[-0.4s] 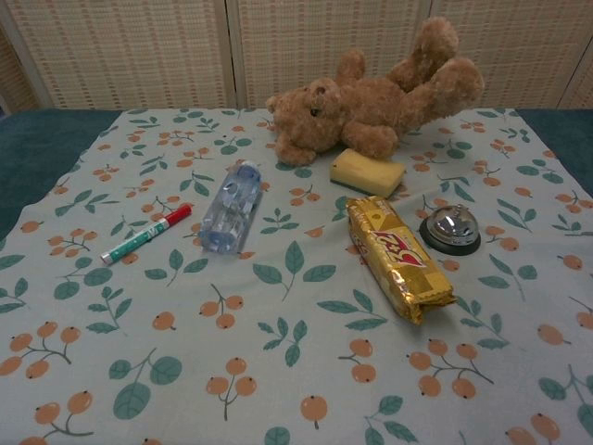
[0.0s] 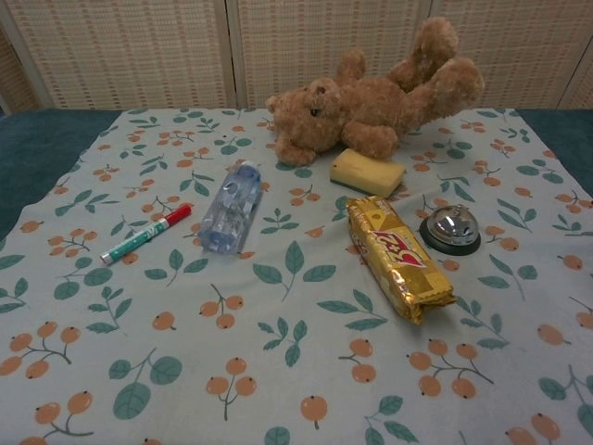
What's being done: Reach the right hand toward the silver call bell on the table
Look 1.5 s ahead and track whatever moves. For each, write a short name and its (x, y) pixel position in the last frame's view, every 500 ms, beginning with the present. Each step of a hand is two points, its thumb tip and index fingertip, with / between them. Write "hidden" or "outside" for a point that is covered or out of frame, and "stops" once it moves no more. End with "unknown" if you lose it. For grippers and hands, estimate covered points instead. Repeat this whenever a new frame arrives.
black and silver robot hand: outside (515, 215)/(449, 197) (468, 222)/(411, 206) (478, 206)/(418, 189)

